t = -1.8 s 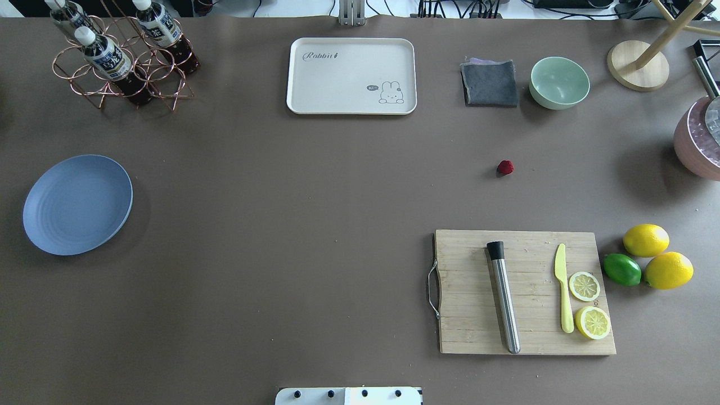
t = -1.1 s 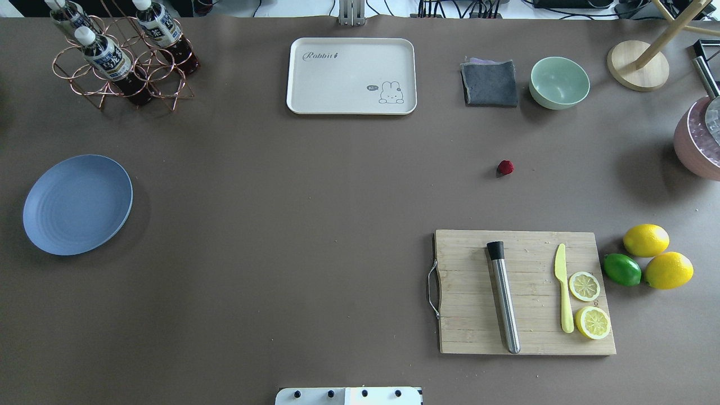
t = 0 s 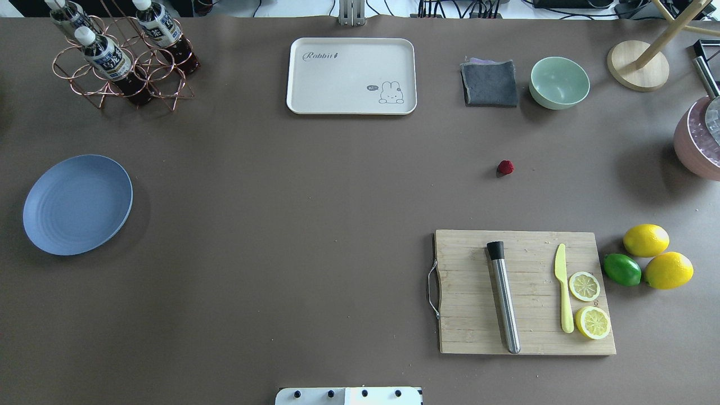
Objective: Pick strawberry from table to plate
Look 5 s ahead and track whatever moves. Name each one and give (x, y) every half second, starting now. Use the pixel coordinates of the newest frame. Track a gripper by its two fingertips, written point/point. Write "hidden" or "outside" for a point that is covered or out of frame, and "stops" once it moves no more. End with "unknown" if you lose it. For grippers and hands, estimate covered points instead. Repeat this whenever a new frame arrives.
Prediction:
blue plate: (78, 205) (78, 205) (78, 205) (78, 205) (78, 205) (78, 205) (78, 205) (78, 205) (101, 190) (165, 165) (244, 163)
robot's left gripper: outside outside outside outside outside/(3, 192) outside/(33, 196) (14, 205)/(42, 205) (32, 205)/(34, 205) (45, 193)/(47, 193) (108, 173)/(109, 172) (194, 180)/(196, 179)

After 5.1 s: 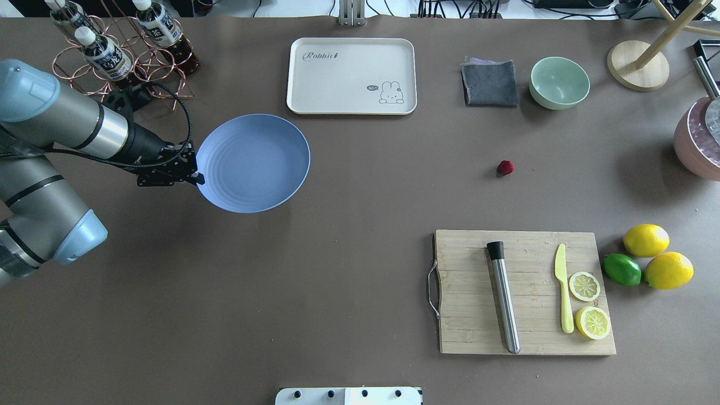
blue plate: (253, 163) (304, 184) (340, 201) (340, 207) stops
red strawberry: (505, 168) (505, 168) (505, 168) (505, 168) (505, 168) (505, 168) (505, 168) (506, 168) (509, 166) (496, 159) (437, 180)
robot's left gripper: (202, 181)/(204, 180) (266, 199)/(268, 198) (292, 221)/(293, 220) (290, 224)/(294, 222) (271, 228)/(303, 211) (266, 224)/(299, 205) (254, 218)/(290, 198) (249, 220)/(284, 200) (247, 220)/(283, 200) (234, 220)/(268, 200) (147, 215)/(187, 200)
robot's right gripper: outside outside (671, 183)/(704, 169) (634, 181)/(667, 168) (553, 166)/(587, 151) (503, 151)/(535, 142) (506, 163)/(537, 154) (496, 170)/(523, 162) (500, 168)/(515, 164) (493, 157)/(505, 154) (432, 179)/(446, 177)

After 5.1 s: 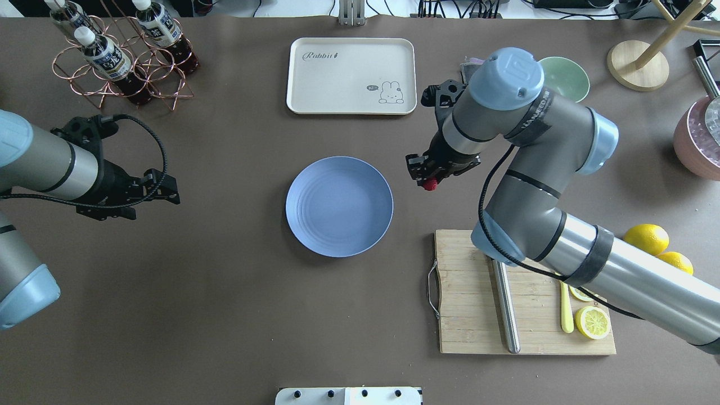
red strawberry: (429, 183) (364, 214) (351, 216) (346, 213) stops
robot's left gripper: (137, 213)/(177, 199) (55, 199)/(97, 192) (28, 198)/(71, 190) (27, 198)/(70, 190) (19, 193)/(63, 184) outside/(11, 194) outside outside outside outside outside
robot's right gripper: (421, 182)/(436, 181) (355, 214)/(370, 214) (335, 216)/(350, 217) (330, 206)/(355, 208) (330, 181)/(374, 184) (468, 149)/(514, 145) (656, 131)/(700, 124) outside outside outside outside

